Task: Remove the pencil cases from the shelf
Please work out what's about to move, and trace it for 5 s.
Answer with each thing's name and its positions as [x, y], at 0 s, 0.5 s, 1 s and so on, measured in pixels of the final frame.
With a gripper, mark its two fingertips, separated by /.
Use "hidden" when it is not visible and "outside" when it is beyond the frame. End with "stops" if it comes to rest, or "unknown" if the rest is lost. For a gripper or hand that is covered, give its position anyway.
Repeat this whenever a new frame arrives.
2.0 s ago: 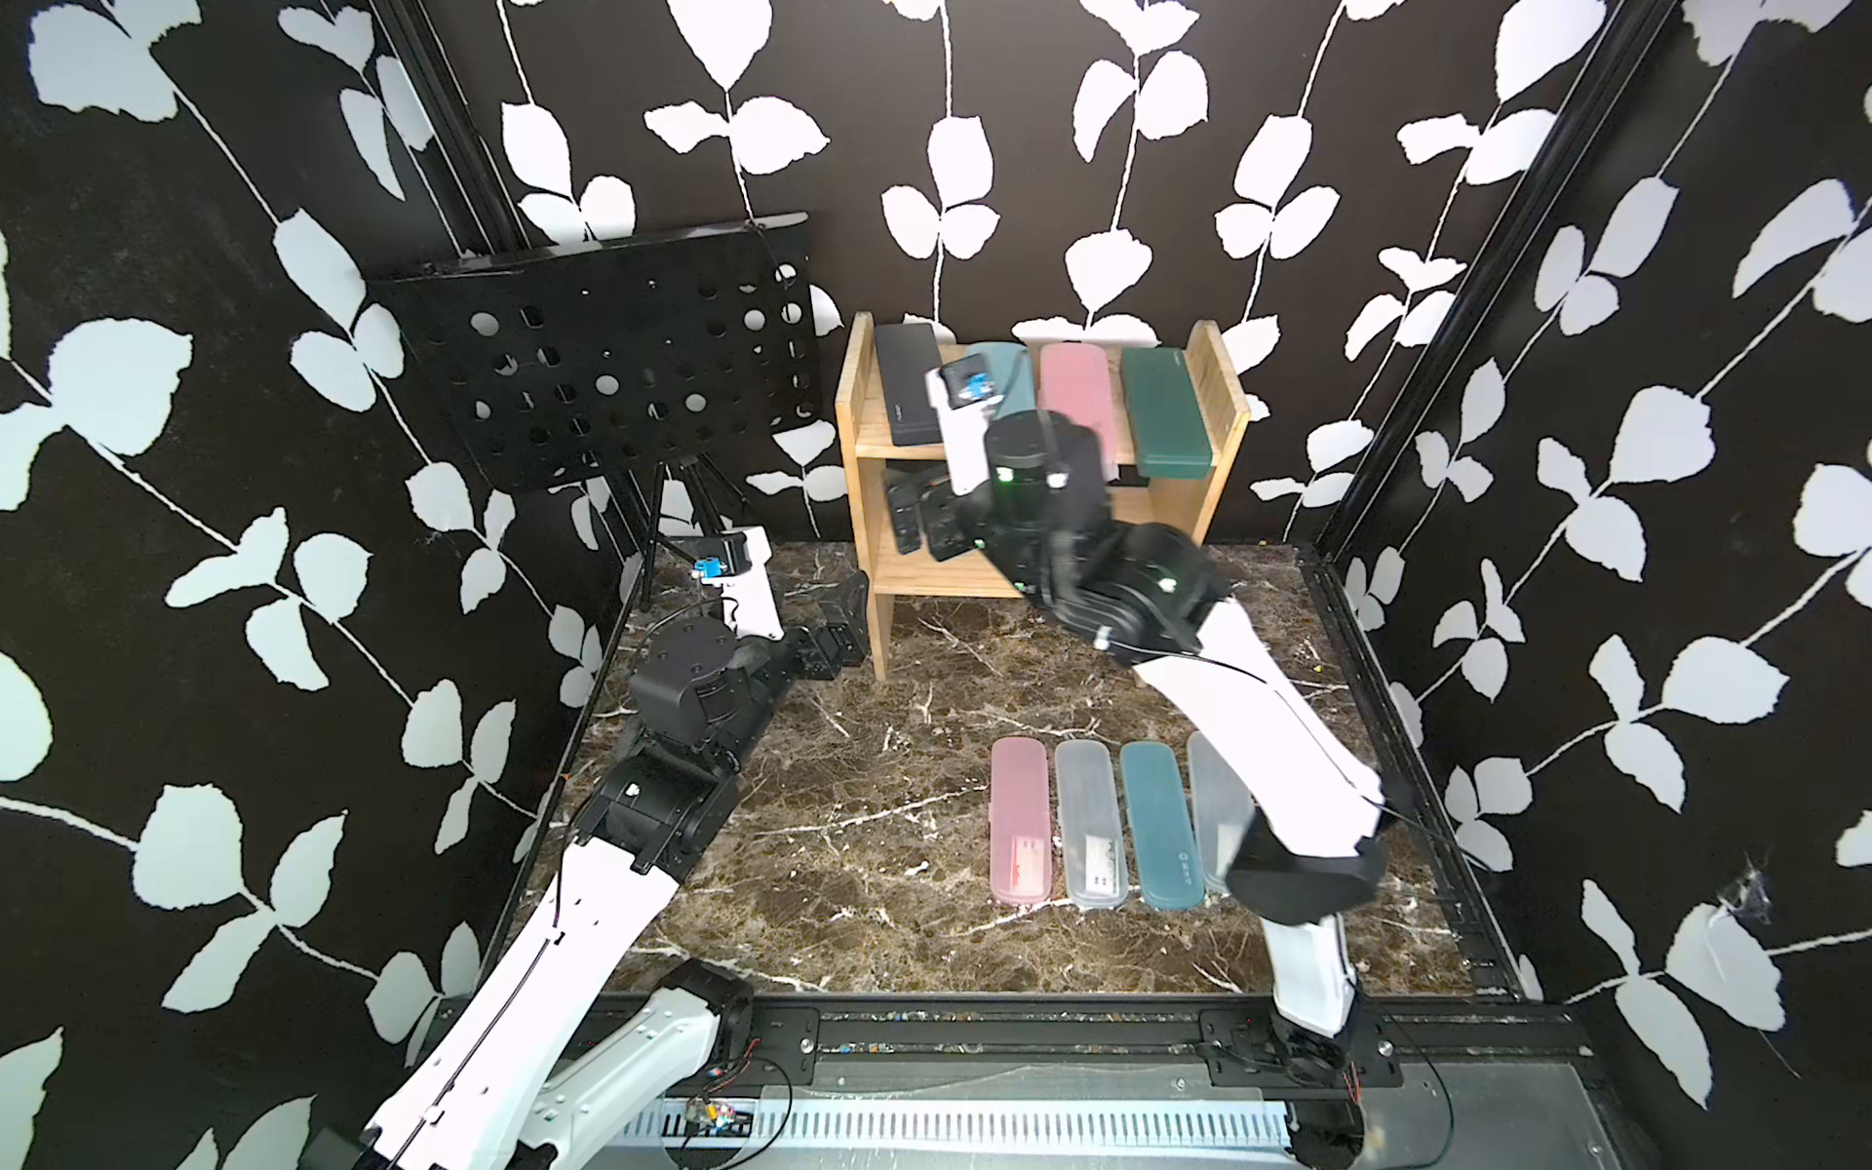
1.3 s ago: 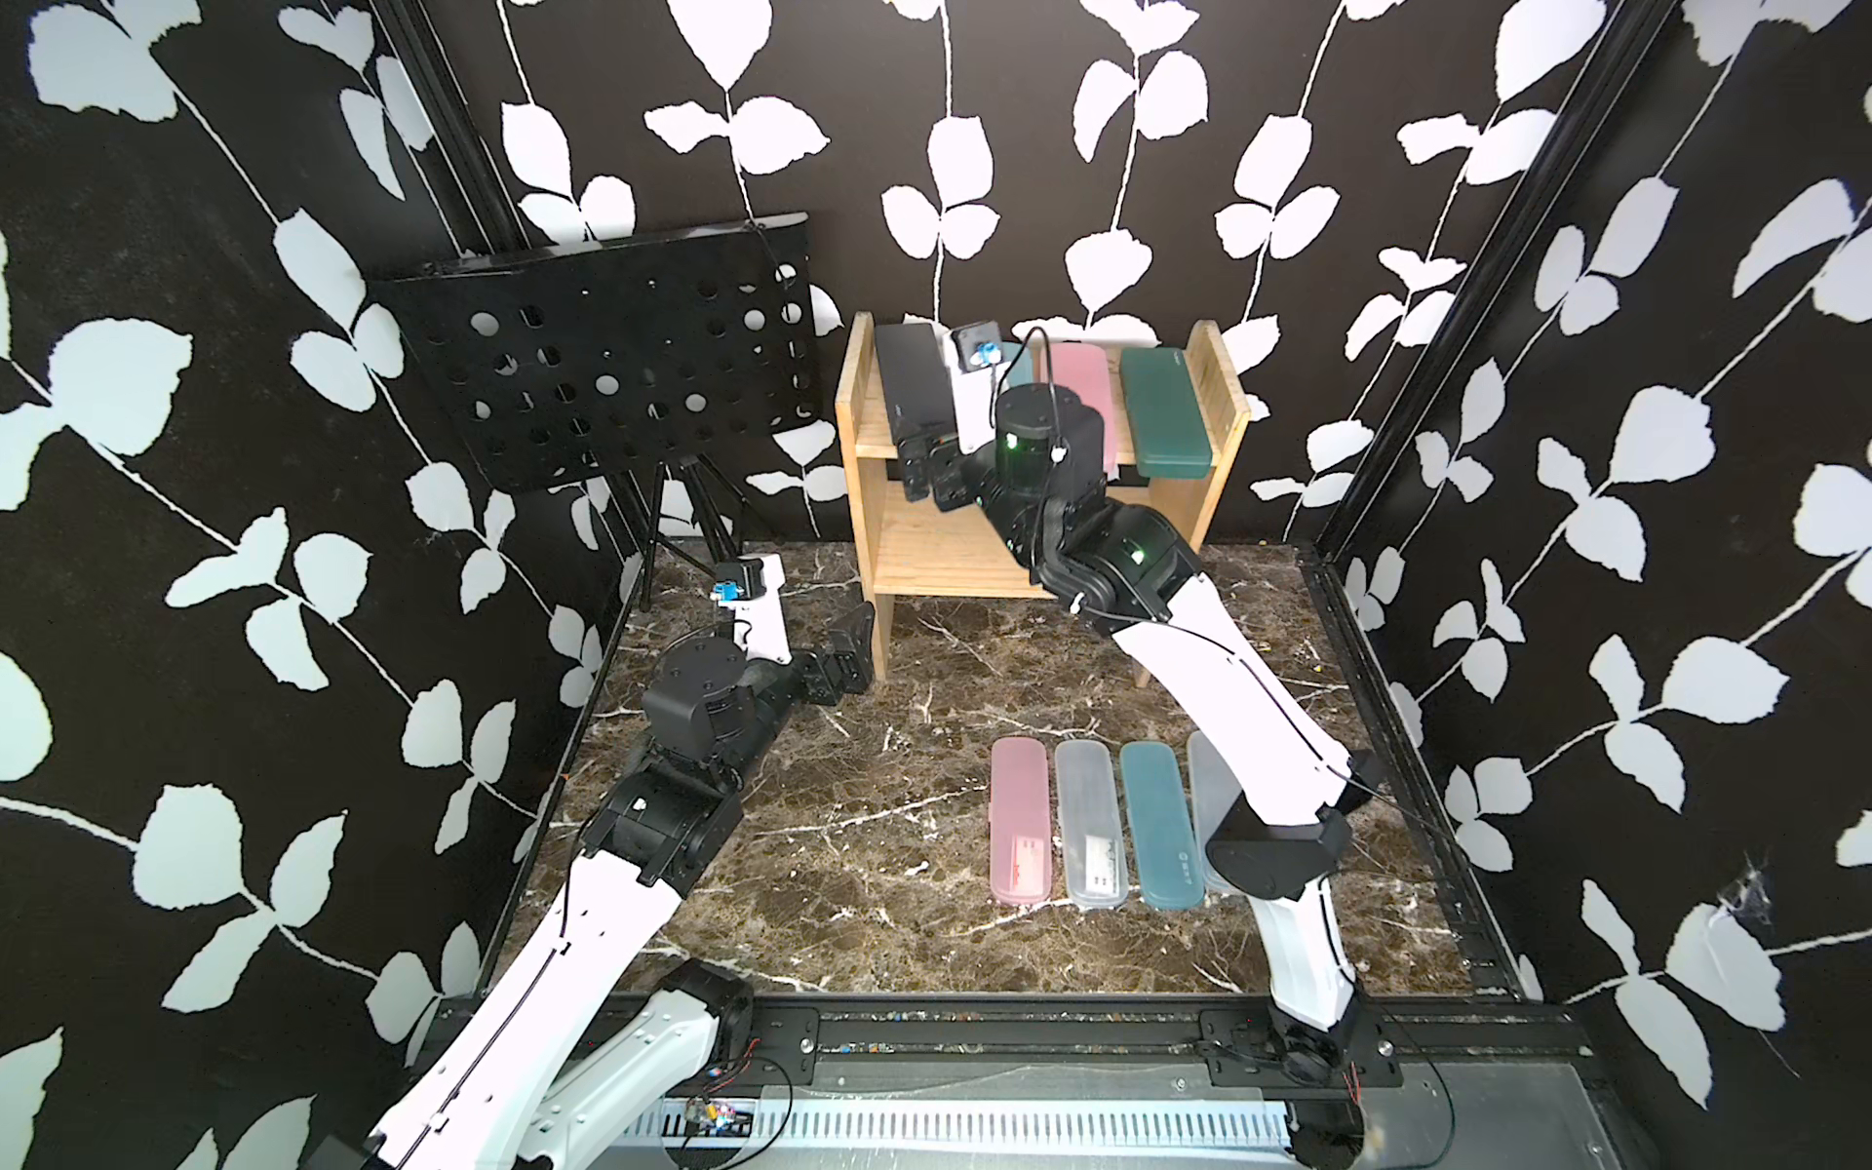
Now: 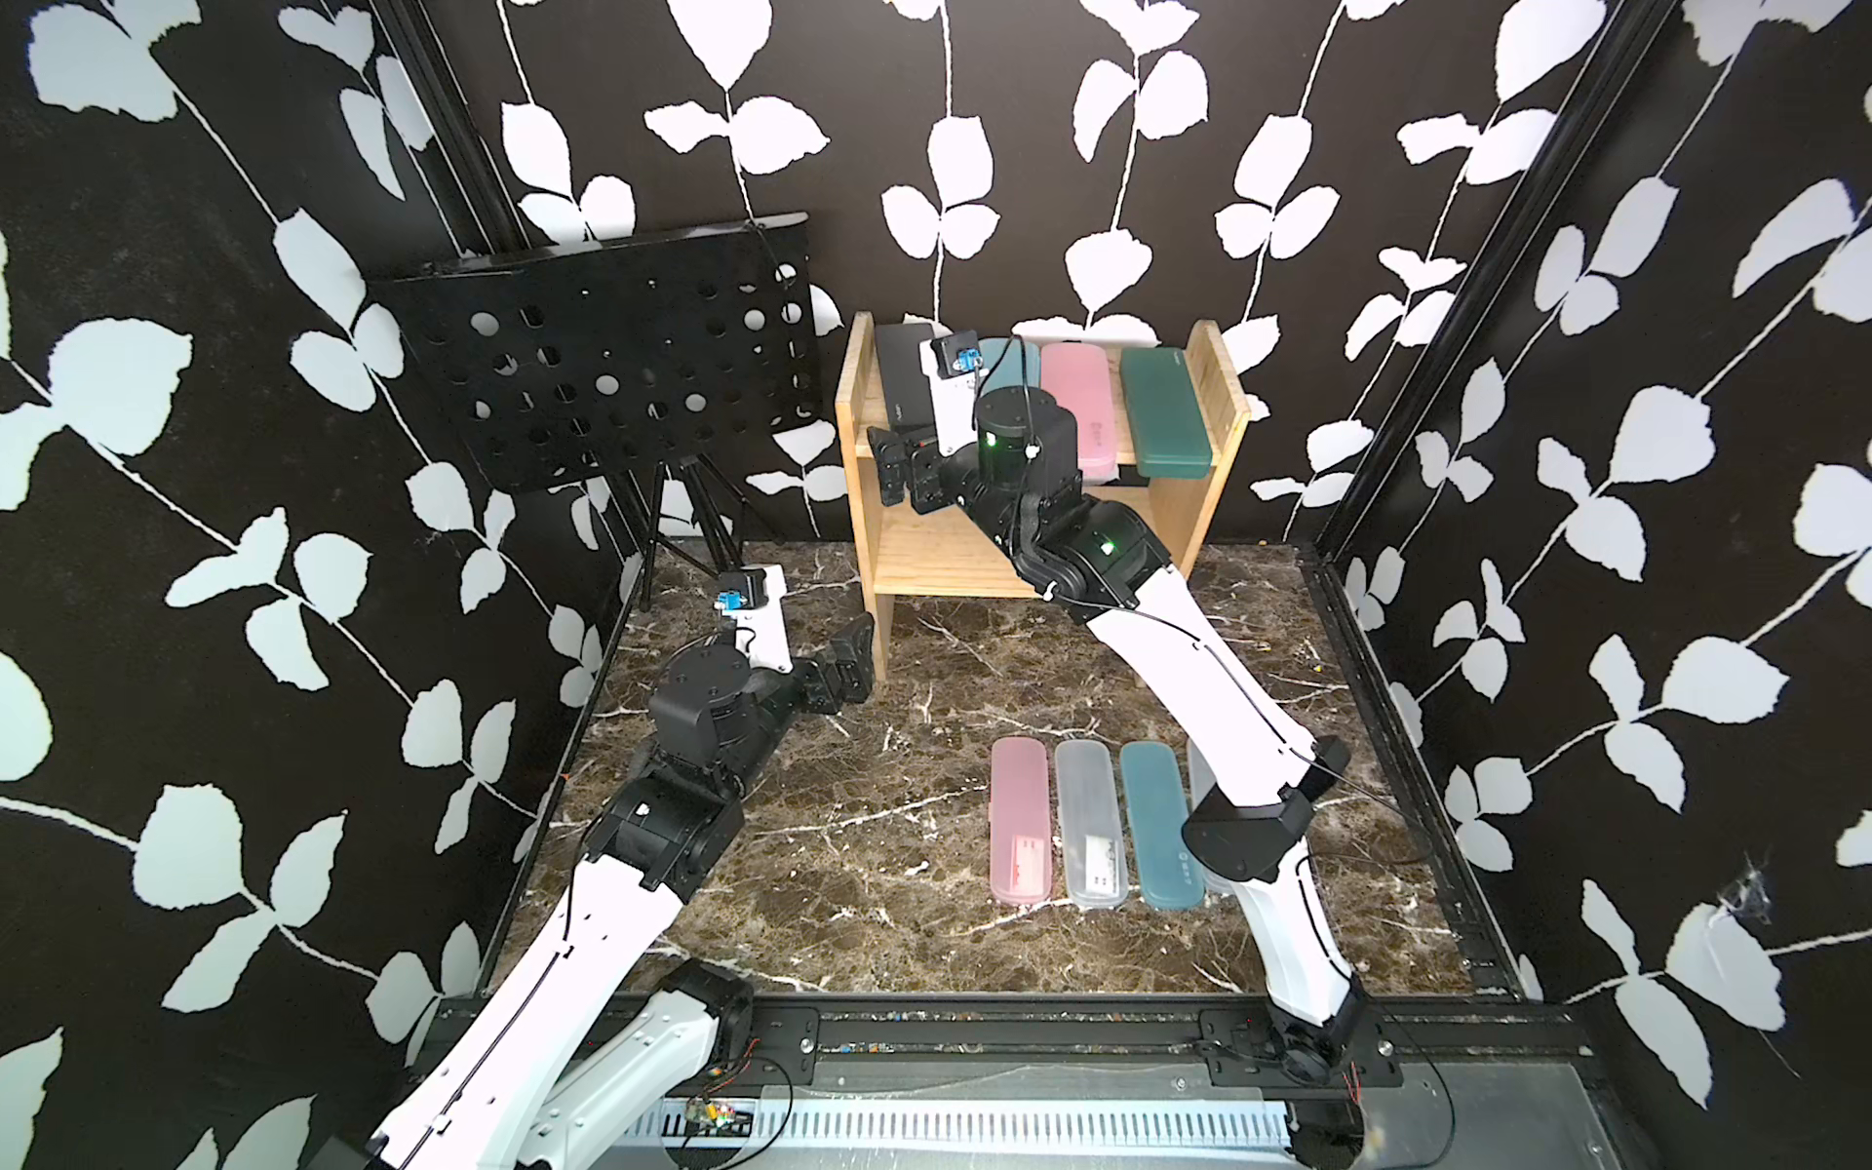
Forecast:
robot's left gripper: [789, 615]/[868, 618] [785, 618]/[864, 620] [786, 532]/[870, 535] [916, 456]/[1002, 471] [902, 409]/[995, 419] [893, 391]/[988, 398] [864, 408]/[953, 409] [873, 408]/[921, 405] [870, 417]/[946, 418] [881, 382]/[963, 379] [892, 399]/[974, 396]
robot's right gripper: [867, 433]/[954, 407] [849, 470]/[932, 438] [987, 401]/[1085, 373] [1178, 486]/[1287, 471] [1197, 506]/[1308, 492] [1190, 507]/[1291, 498] [1192, 512]/[1289, 506] [1195, 512]/[1291, 507] [1201, 512]/[1297, 507] [1203, 512]/[1299, 507] [1215, 517]/[1312, 513]

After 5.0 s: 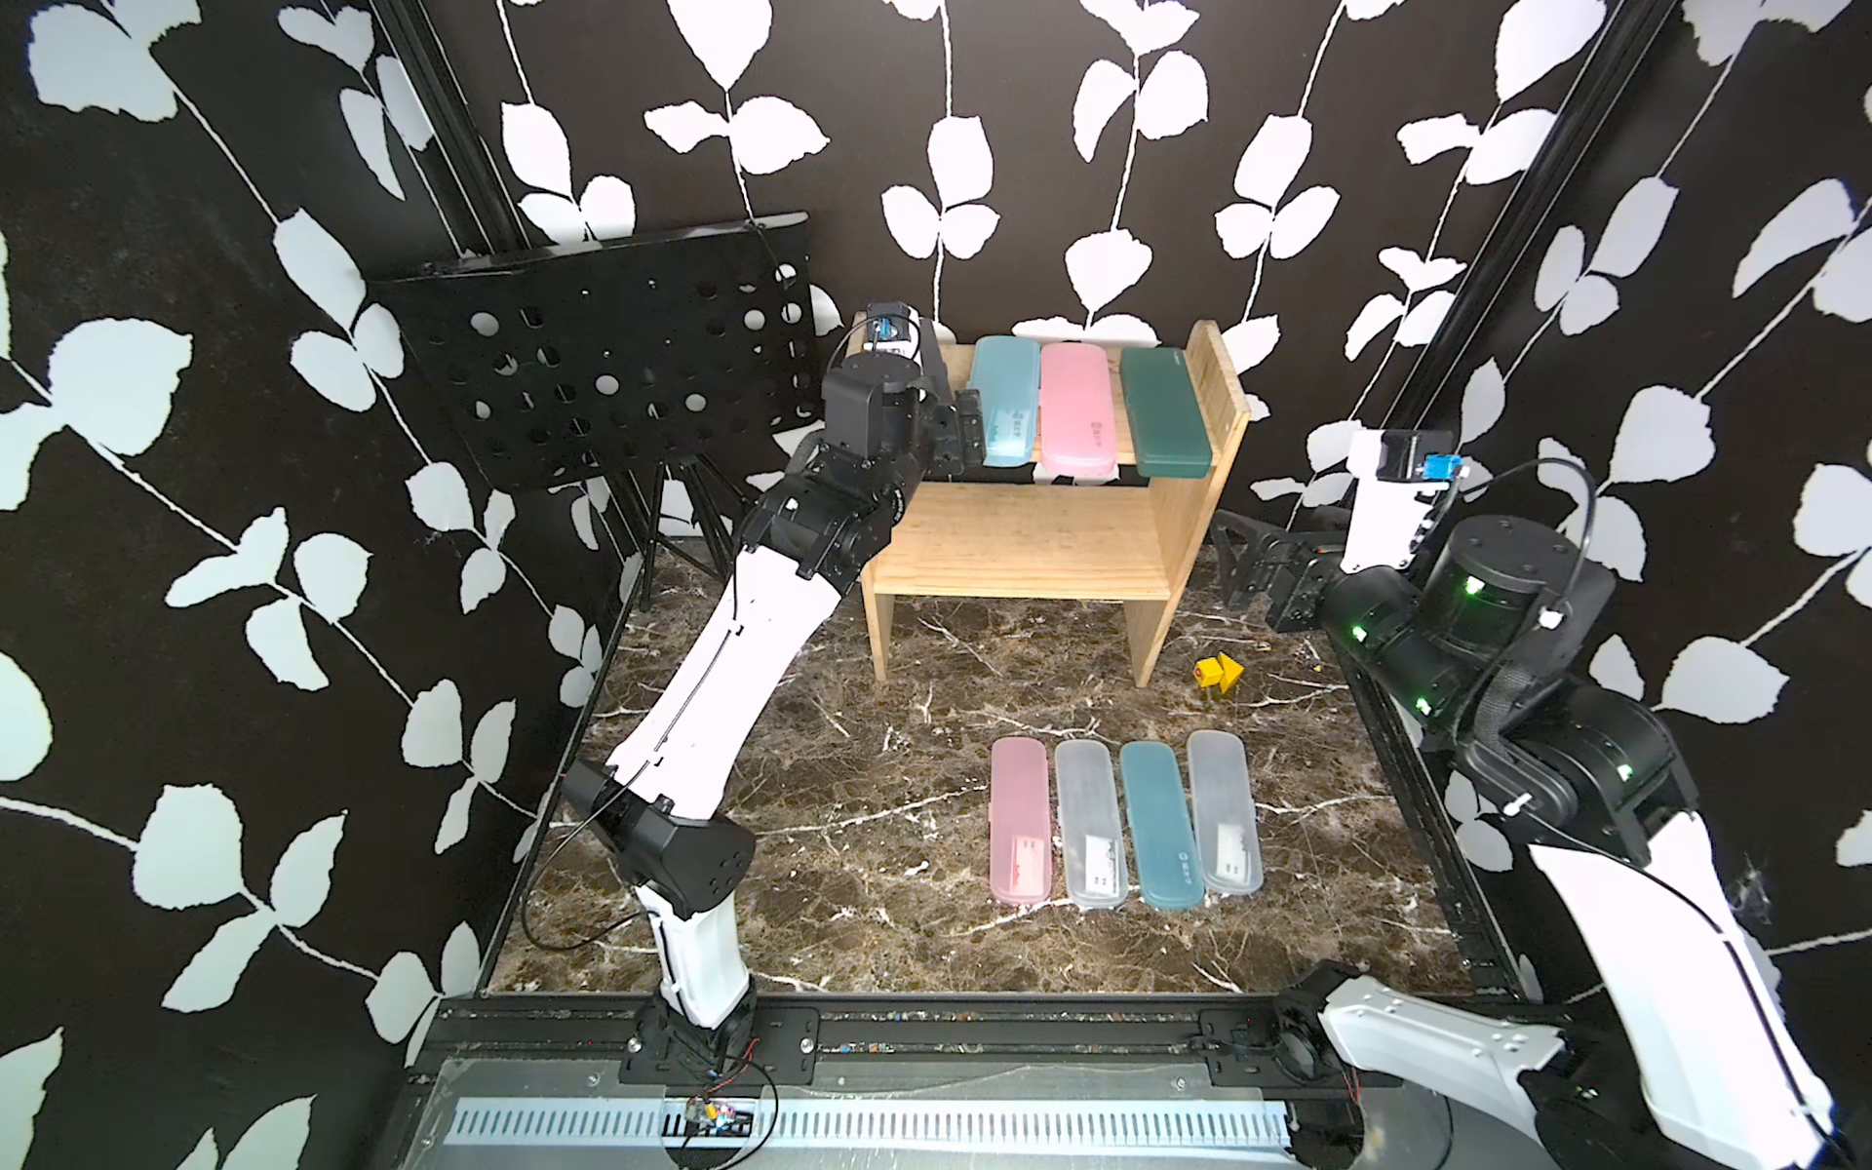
black pencil case: [921, 380] [920, 380] [918, 380] [918, 380] [915, 381] [907, 395] [897, 417] [884, 471] [877, 534] [831, 556] [834, 579]
robot's left gripper: [892, 399]/[974, 396] [897, 390]/[985, 385] [892, 410]/[979, 404] [874, 410]/[954, 405] [874, 419]/[936, 416] [873, 422]/[930, 420] [852, 472]/[910, 473] [838, 529]/[896, 536] [826, 613]/[881, 634] [787, 640]/[843, 662] [783, 658]/[839, 681]
robot's right gripper: [1215, 517]/[1312, 513] [1215, 520]/[1313, 516] [1218, 521]/[1315, 517] [1223, 519]/[1318, 516] [1237, 519]/[1332, 518] [1236, 523]/[1331, 523] [1211, 516]/[1300, 514] [1174, 512]/[1252, 509] [995, 570]/[1056, 558] [853, 609]/[907, 608] [813, 587]/[862, 590]

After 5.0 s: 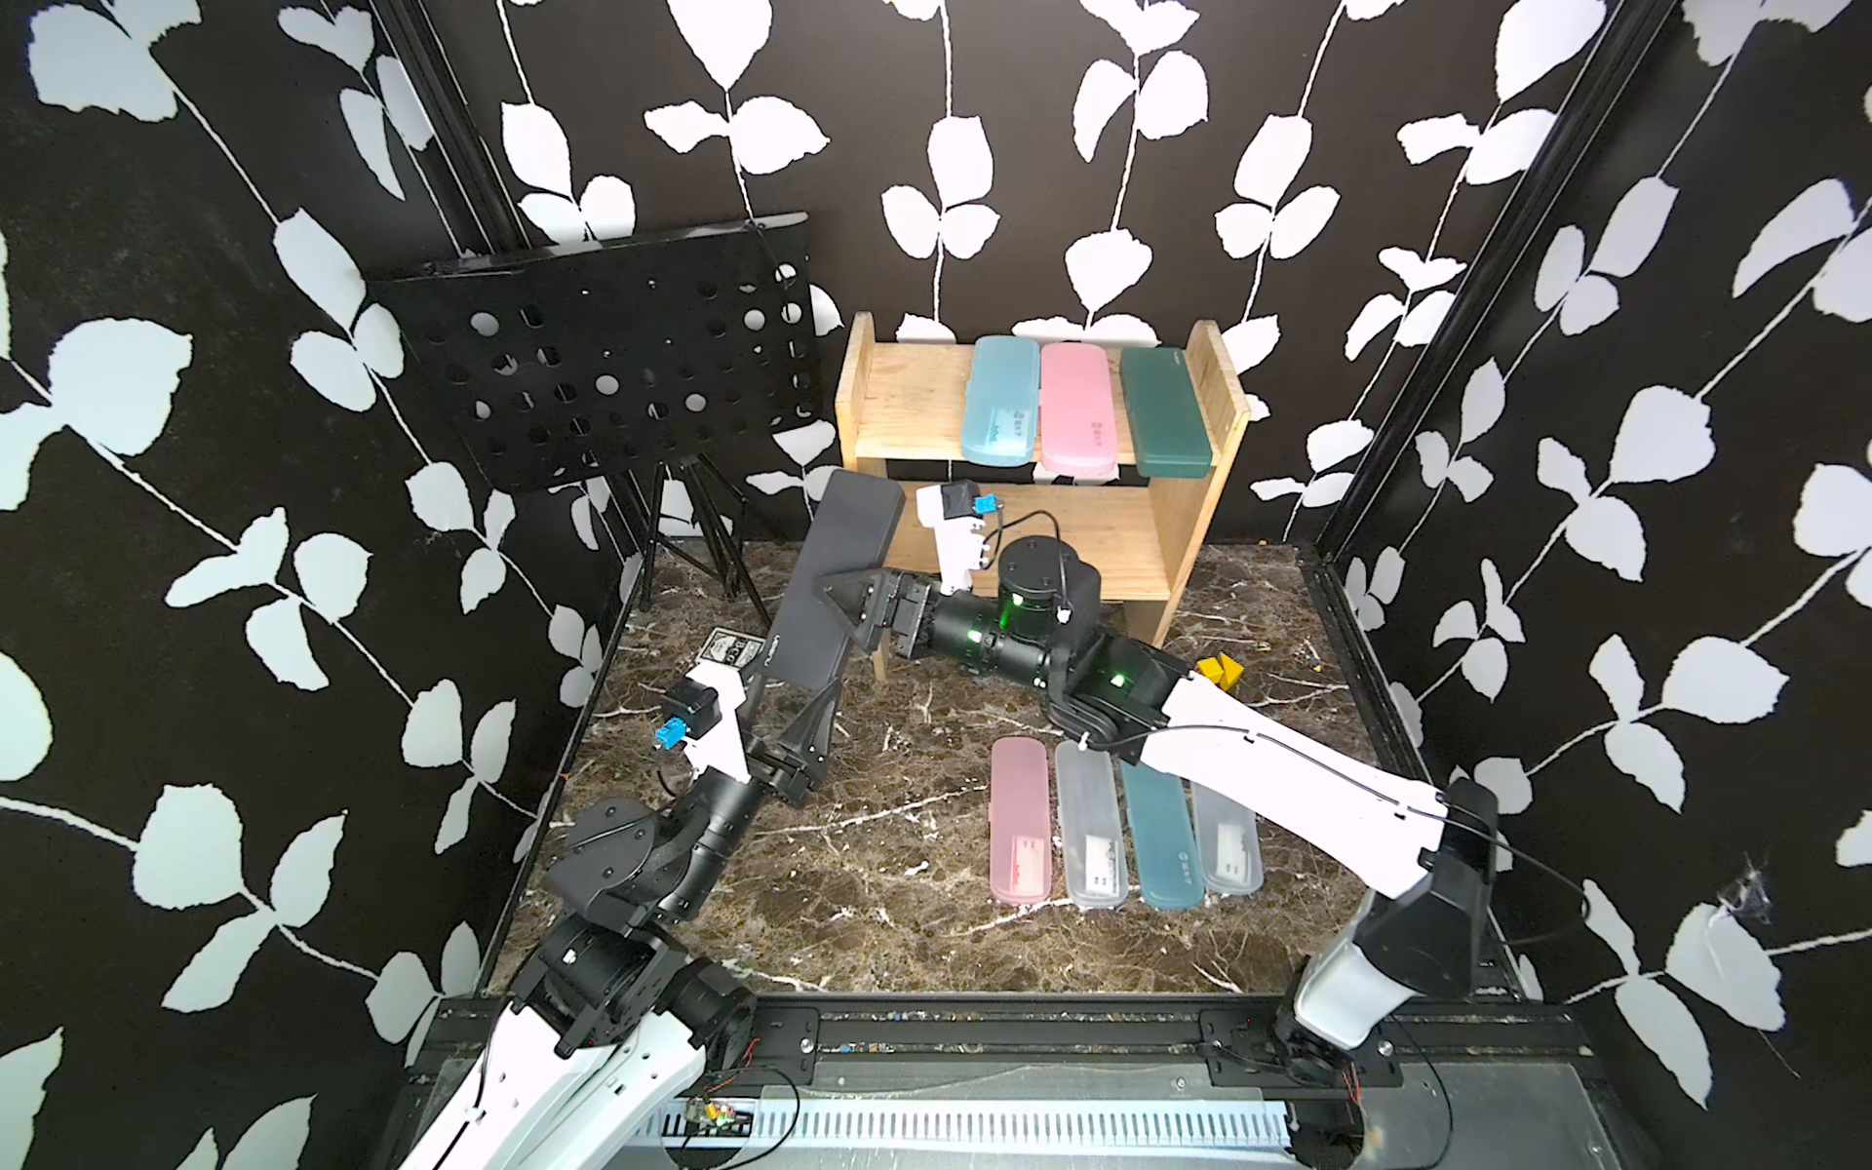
black pencil case: [834, 579] [834, 594] [897, 647] [923, 696] [916, 696] [886, 710] [879, 779] [913, 805] [940, 804] [956, 807] [959, 807]
robot's left gripper: [783, 658]/[839, 681] [790, 677]/[849, 701] [839, 692]/[911, 733] [879, 715]/[944, 744] [896, 734]/[953, 756] [885, 744]/[927, 755] [861, 840]/[906, 839] [908, 849]/[953, 849] [926, 845]/[971, 844] [931, 837]/[997, 838] [937, 666]/[1017, 675]
robot's right gripper: [813, 587]/[862, 590] [827, 594]/[841, 594] [892, 663]/[908, 660] [915, 704]/[933, 700] [904, 703]/[921, 699] [884, 707]/[945, 690] [1068, 645]/[1133, 652] [1114, 660]/[1181, 672] [1133, 665]/[1201, 678] stops

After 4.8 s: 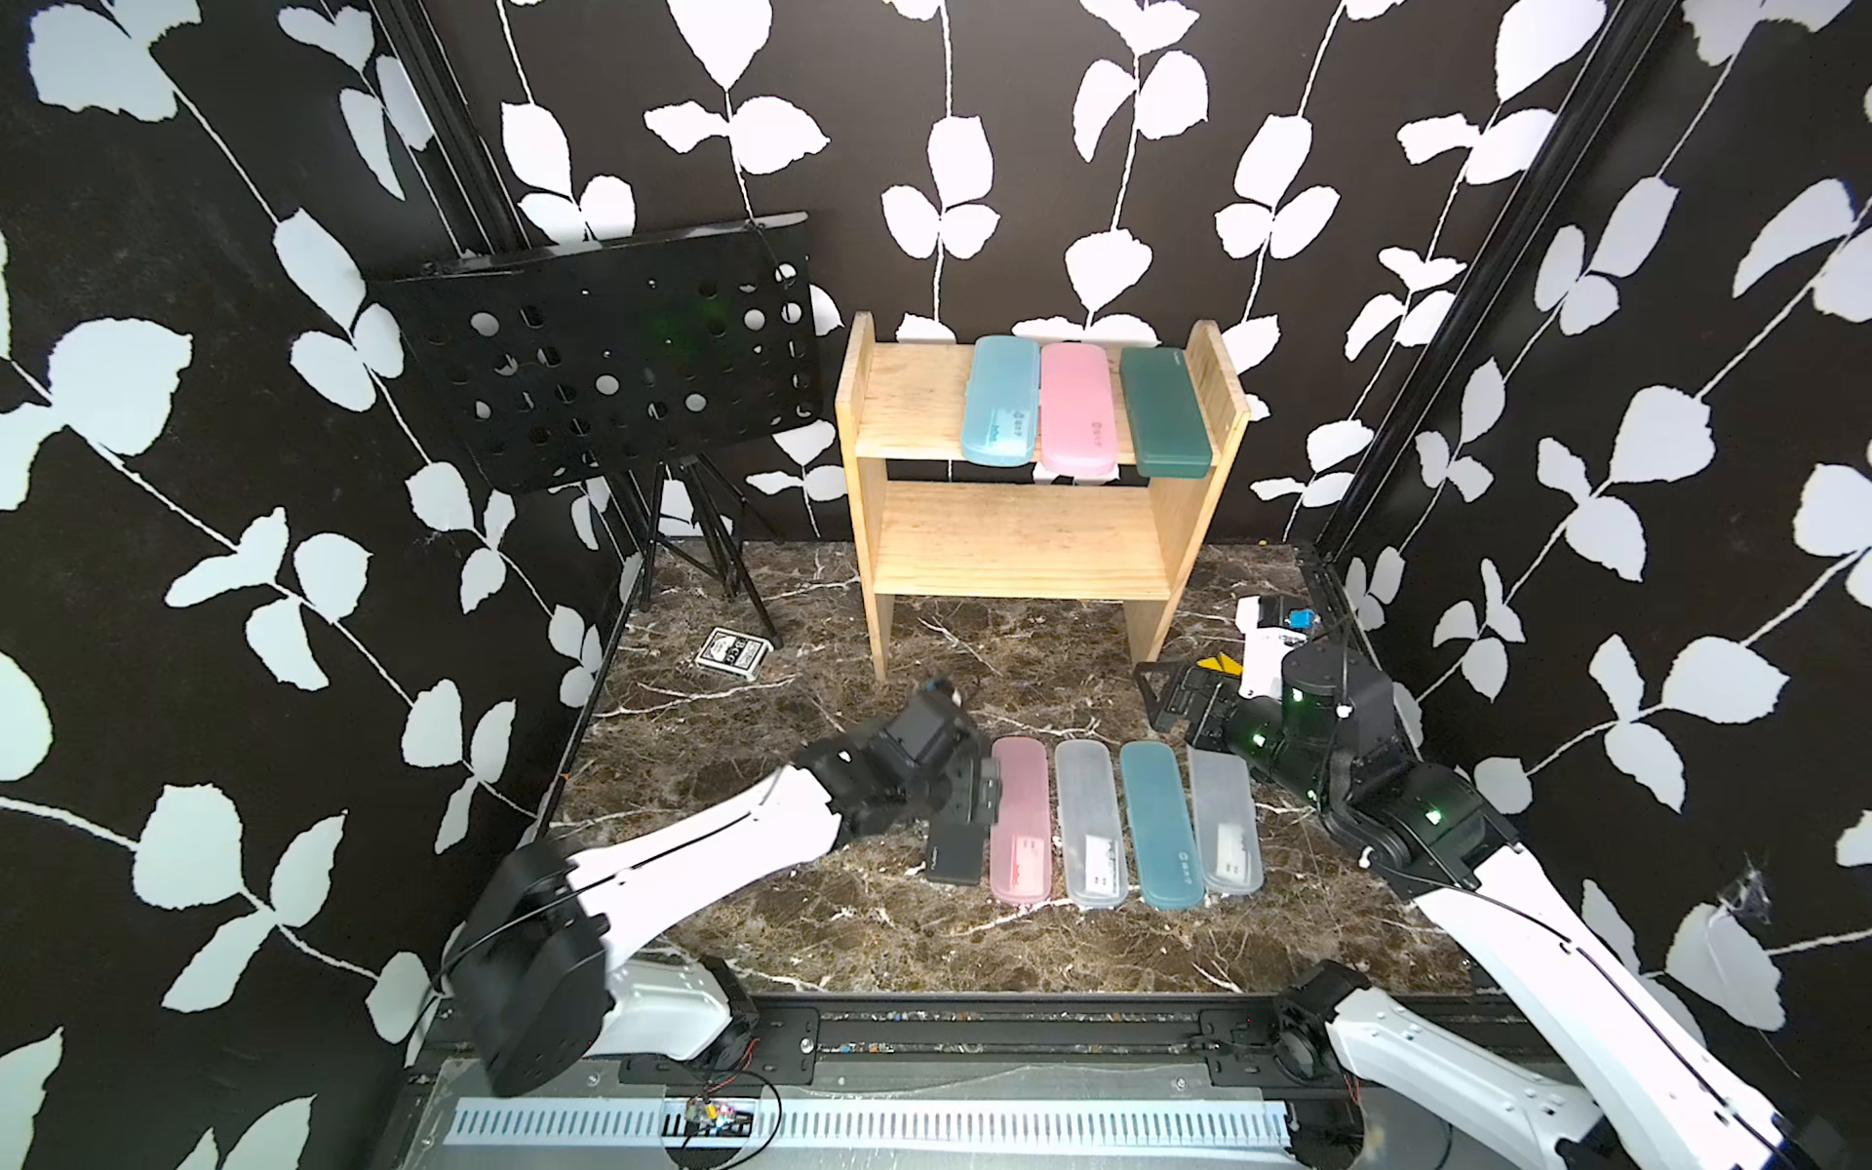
light blue pencil case: [1000, 401] [1000, 401] [1000, 401] [1000, 401] [1000, 401] [1001, 400] [999, 396] [979, 403] [959, 409] [906, 431] [839, 696]
robot's left gripper: [925, 785]/[998, 790] [918, 557]/[987, 542] [962, 492]/[997, 448] [989, 478]/[1013, 432] [990, 460]/[1009, 420] [997, 463]/[1011, 433] [995, 457]/[1002, 440] [983, 446]/[986, 440] [954, 480]/[957, 476] [939, 531]/[942, 529] [934, 549]/[935, 549]
robot's right gripper: [1139, 668]/[1207, 682] [1136, 663]/[1204, 676] [1128, 664]/[1196, 677] [1126, 654]/[1193, 666] [1126, 655]/[1194, 667] [1133, 657]/[1201, 668] [1133, 658]/[1202, 670] [1134, 656]/[1203, 667] [1125, 655]/[1192, 665] [990, 582]/[1062, 576] [893, 552]/[975, 530]

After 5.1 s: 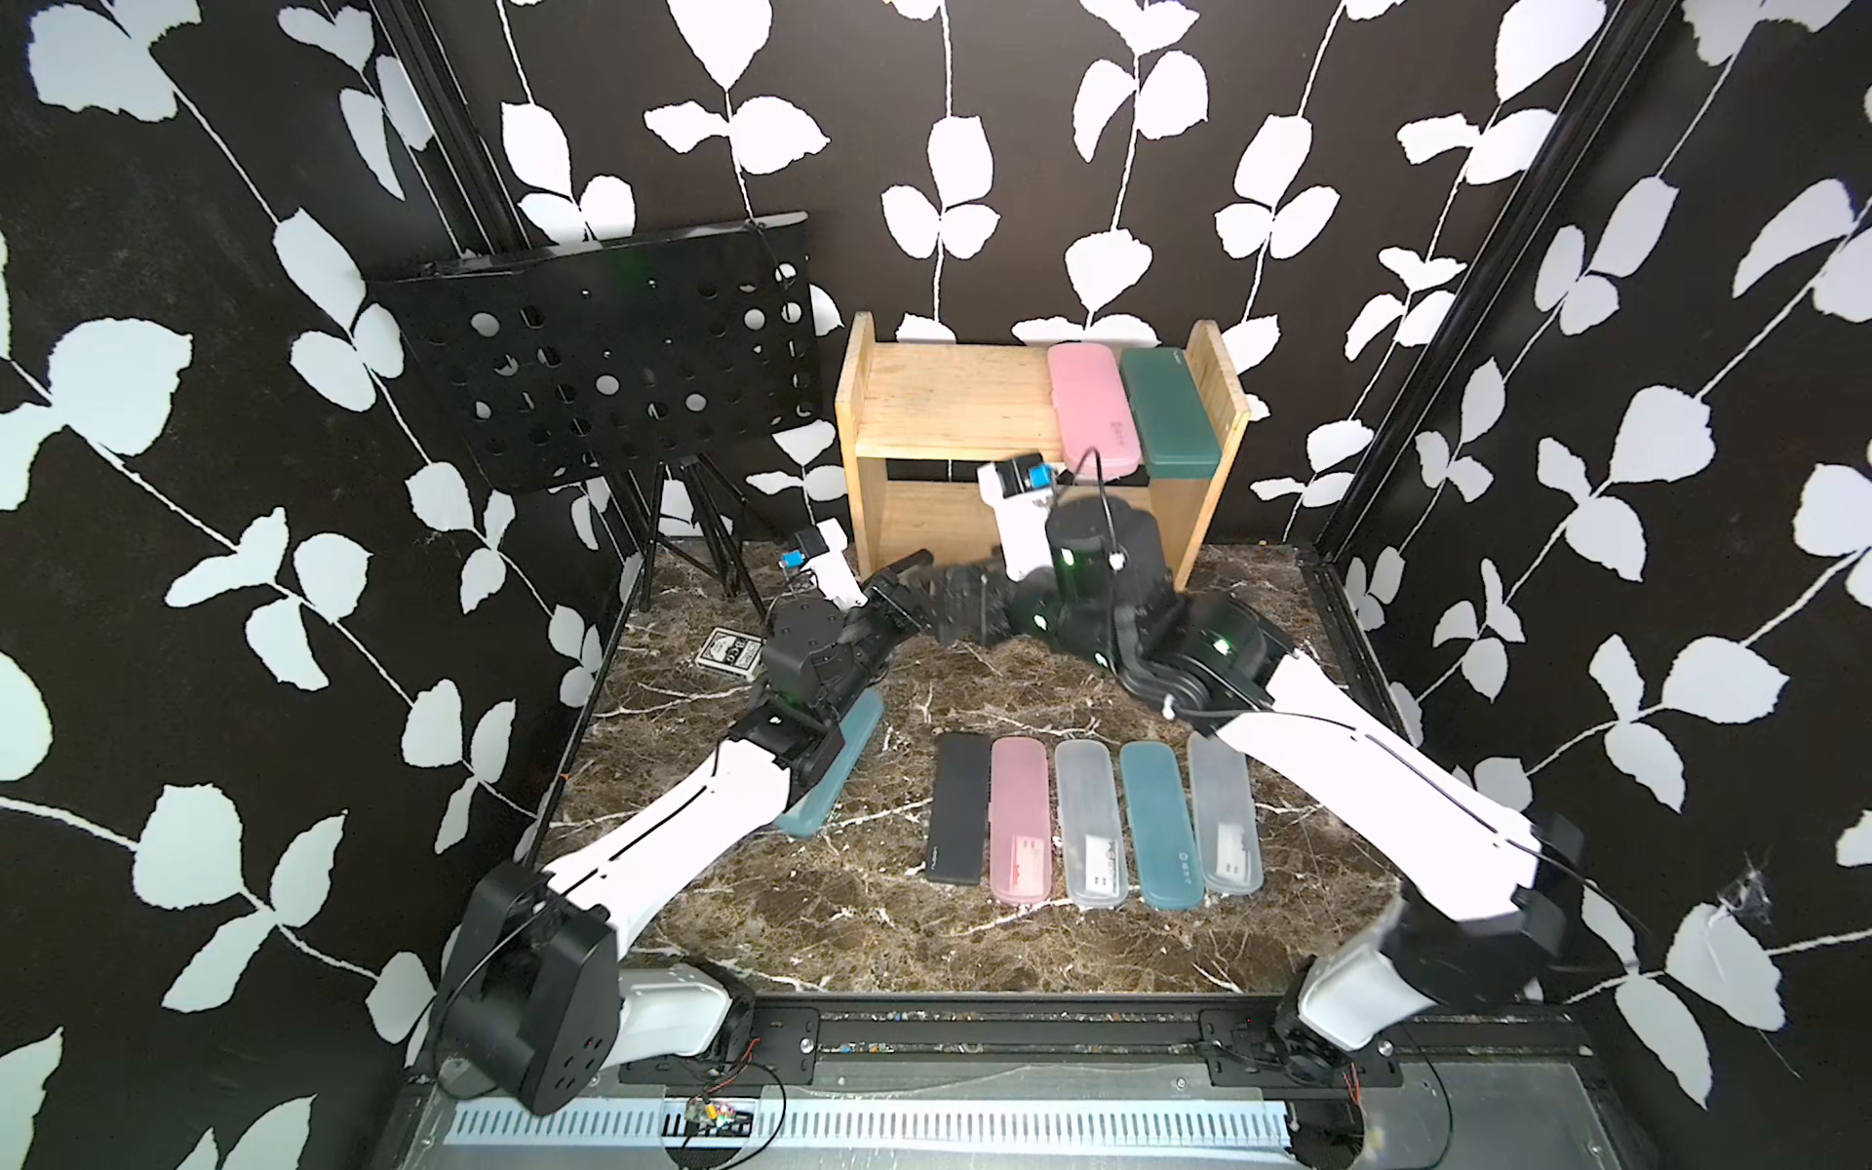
light blue pencil case: [825, 760] [804, 781] [804, 781] [804, 781] [804, 781] [813, 787] [848, 797] [877, 800] [890, 804] stops
robot's left gripper: [928, 555]/[929, 554] [793, 645]/[865, 631] [772, 741]/[845, 753] [789, 756]/[856, 767] [787, 759]/[850, 770] [795, 767]/[850, 775] [821, 791]/[872, 789] [858, 783]/[909, 780] [867, 787]/[932, 784] [913, 678]/[977, 663] [1014, 525]/[1041, 479]
robot's right gripper: [910, 577]/[990, 553] [1015, 682]/[1092, 658] [1031, 712]/[1102, 701] [1026, 715]/[1094, 710] [1025, 718]/[1092, 717] [1025, 718]/[1092, 717] [1024, 717]/[1092, 716] [1029, 719]/[1096, 717] [1030, 722]/[1097, 720] [1081, 676]/[1157, 670] [1132, 666]/[1214, 663]

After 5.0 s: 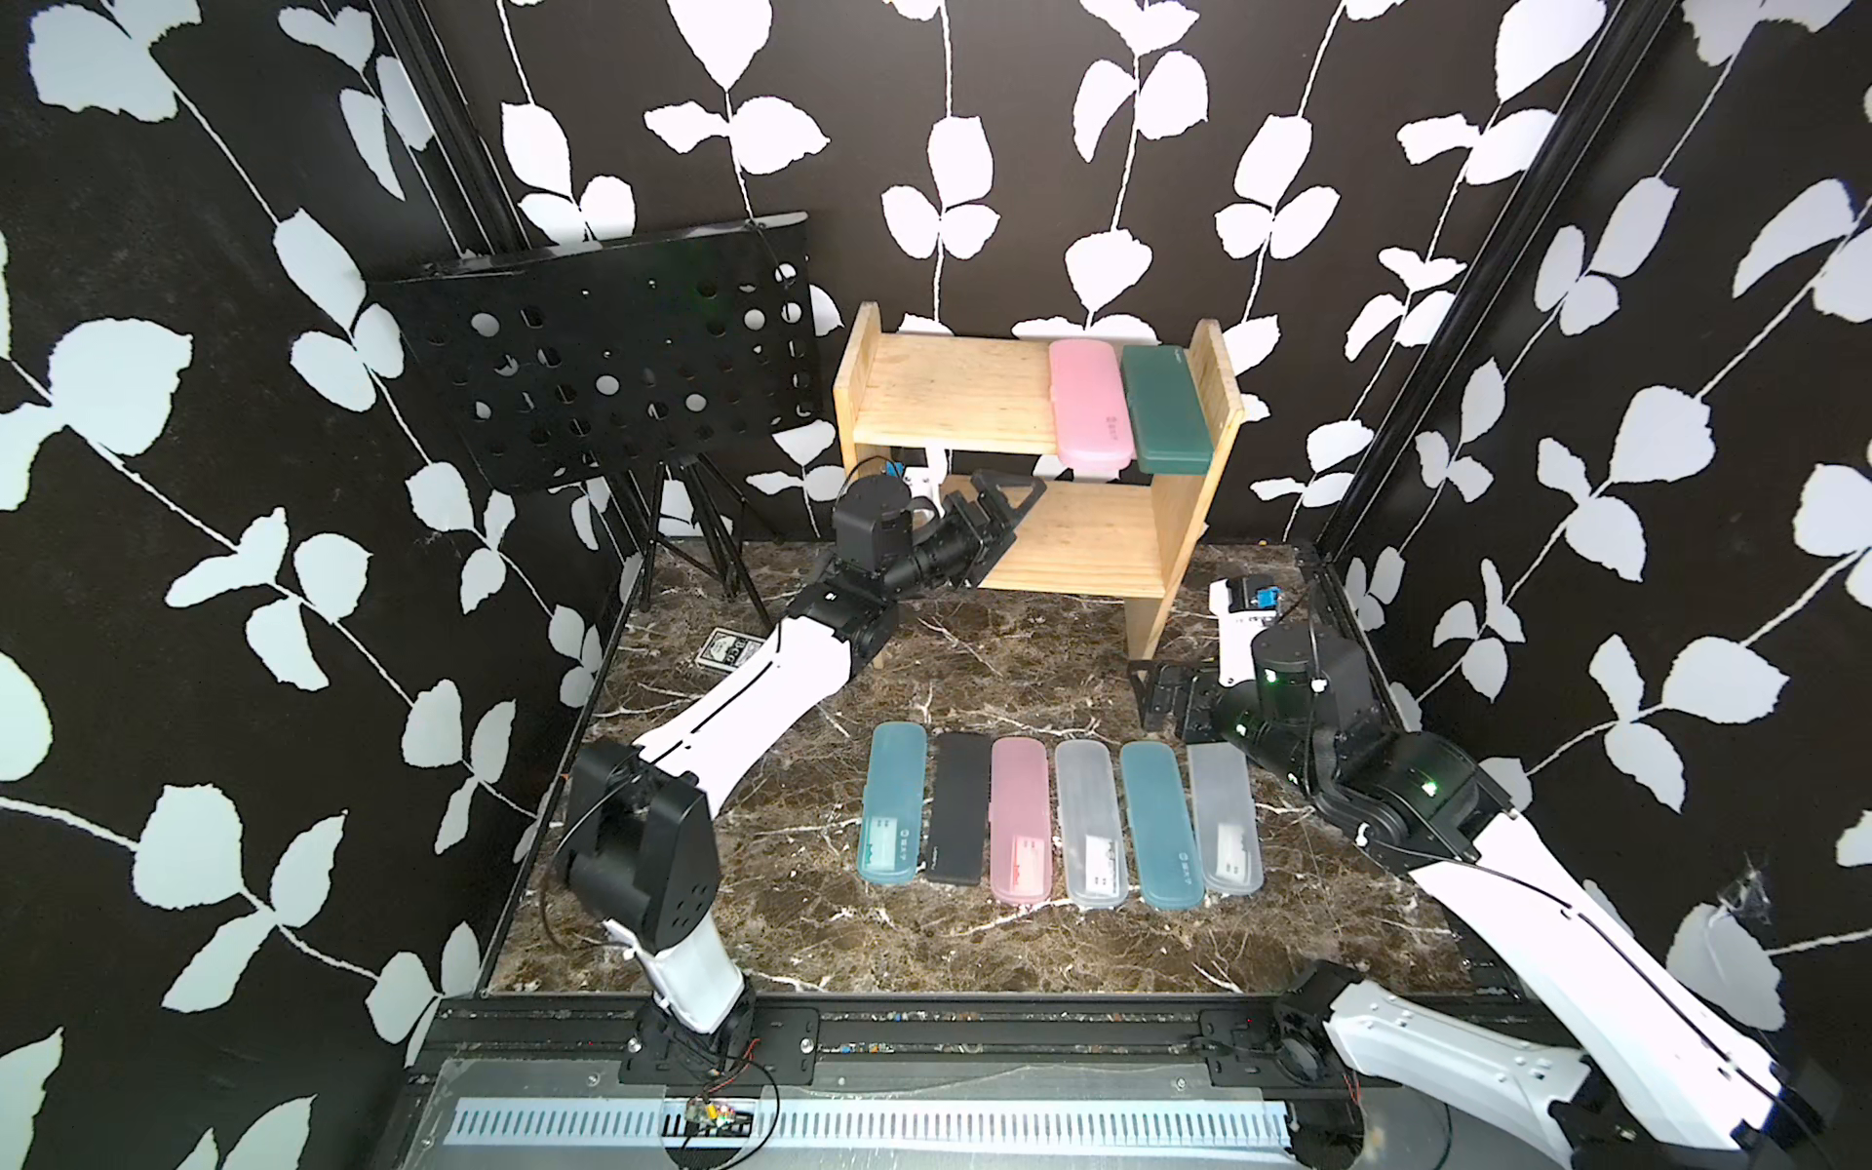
pink pencil case: [1091, 407] [1086, 404] [1085, 404] [1085, 404] [1085, 401] [1085, 401] [1085, 397] [1096, 371] [1076, 382] [1003, 426] [962, 465]
robot's left gripper: [1012, 529]/[1040, 484] [1041, 520]/[1062, 469] [1064, 462]/[1083, 417] [1070, 465]/[1092, 421] [1068, 467]/[1090, 425] [1055, 466]/[1077, 429] [1062, 449]/[1077, 421] [1068, 440]/[1075, 427] [1057, 442]/[1061, 435] [973, 516]/[978, 514] [941, 563]/[947, 564]
robot's right gripper: [1132, 666]/[1214, 663] [1142, 670]/[1224, 667] [1147, 667]/[1229, 667] [1152, 664]/[1234, 664] [1157, 662]/[1238, 663] [1158, 662]/[1239, 663] [1158, 662]/[1238, 663] [1160, 661]/[1241, 663] [1159, 661]/[1239, 663] [1095, 624]/[1170, 614] [944, 565]/[1019, 553]

